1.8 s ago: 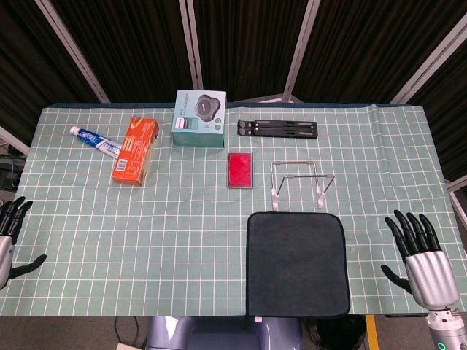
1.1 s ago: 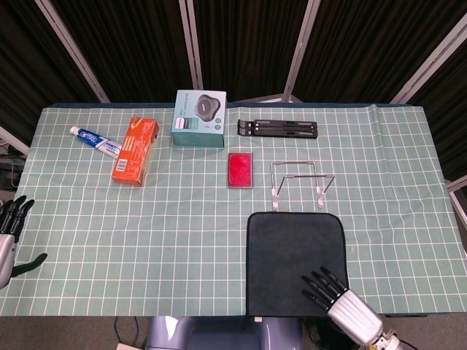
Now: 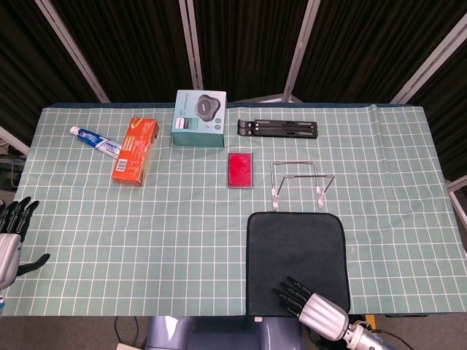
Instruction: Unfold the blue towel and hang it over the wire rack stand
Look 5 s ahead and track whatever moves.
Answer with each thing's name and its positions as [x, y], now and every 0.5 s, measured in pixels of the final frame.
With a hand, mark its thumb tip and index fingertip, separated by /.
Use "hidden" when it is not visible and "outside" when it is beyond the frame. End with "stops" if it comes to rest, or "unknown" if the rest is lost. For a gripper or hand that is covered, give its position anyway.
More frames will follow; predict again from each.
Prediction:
blue and gray towel: [297, 265] [297, 265] [297, 265] [297, 265] [297, 264] [296, 262] [295, 256] [294, 247] [295, 242] [295, 239] [296, 238]
right robot hand: [289, 310]/[280, 304] [288, 311]/[282, 306] [288, 310]/[285, 307] [289, 310]/[287, 307] [293, 307]/[290, 304] [292, 301]/[290, 297] [291, 279]/[287, 271] [292, 248]/[289, 241] [293, 230]/[290, 222] [293, 220]/[290, 211] [293, 216]/[290, 207]

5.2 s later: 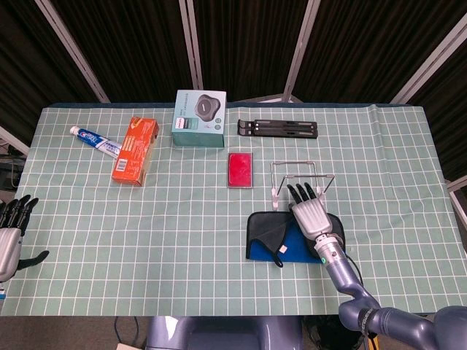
right robot hand: [293, 214]/[290, 206] [292, 217]/[286, 202] [293, 228]/[281, 202] [298, 252]/[287, 229] [271, 255]/[257, 235] [270, 252]/[258, 232] [276, 254]/[267, 235] [274, 253]/[267, 241] [271, 250]/[266, 241] [270, 248]/[266, 240] [266, 245]/[263, 238]

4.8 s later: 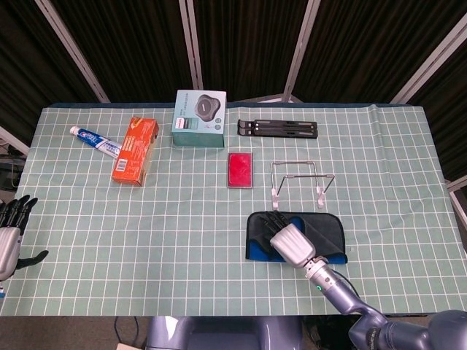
right robot hand: [269, 248]/[265, 241] [263, 241]/[260, 233] [260, 222]/[256, 213] [271, 235]/[259, 217] [288, 249]/[269, 222] [305, 257]/[291, 236] [316, 262]/[303, 243] [320, 260]/[311, 246] stops

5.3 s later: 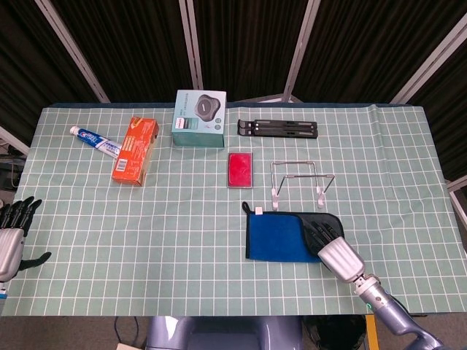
right robot hand: [320, 258]/[312, 246] [322, 258]/[313, 248] [321, 256]/[314, 248] [321, 254]/[315, 248] [322, 254]/[317, 248] [328, 252]/[324, 243] [338, 247]/[336, 231] [343, 244]/[345, 212] [327, 245]/[325, 202] [296, 248]/[275, 215] [268, 244]/[251, 229]

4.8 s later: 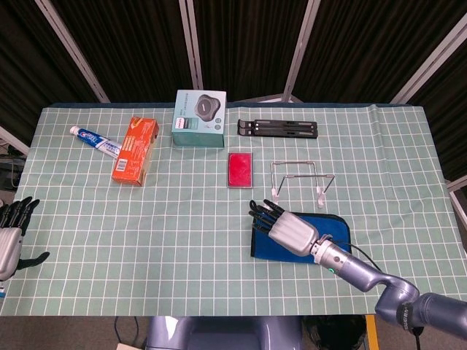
blue and gray towel: [301, 237] [301, 237] [301, 237] [301, 237] [301, 237] [301, 237] [301, 238] [305, 239] [306, 239] [306, 236] [300, 211]
right robot hand: [271, 242]/[252, 225] [263, 246]/[249, 234] [257, 247]/[245, 239] [256, 246]/[247, 239] [255, 245]/[247, 239] [255, 244]/[249, 239] [257, 243]/[252, 239] [261, 245]/[258, 241] [263, 245]/[259, 241] [277, 221]/[272, 214] [306, 200]/[301, 190]

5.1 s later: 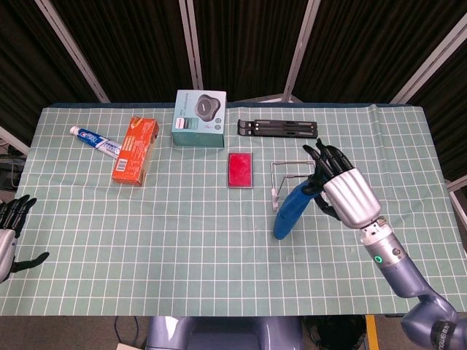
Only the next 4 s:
blue and gray towel: [298, 206] [317, 211] [301, 189] [300, 178] [301, 174] [300, 175] [300, 174] [300, 186] [301, 191]
left robot hand: [48, 253]/[36, 199] [46, 255]/[32, 200] [42, 252]/[26, 197] [37, 249]/[20, 195] [35, 249]/[17, 195] [35, 248]/[17, 195] [34, 247]/[15, 194] [34, 248]/[16, 194] [37, 249]/[20, 195]
right robot hand: [313, 196]/[308, 185] [329, 192]/[325, 179] [317, 171]/[315, 157] [311, 152]/[310, 139] [313, 145]/[312, 132] [309, 144]/[309, 132] [309, 139]/[308, 128] [306, 140]/[311, 102] [322, 146]/[333, 95]

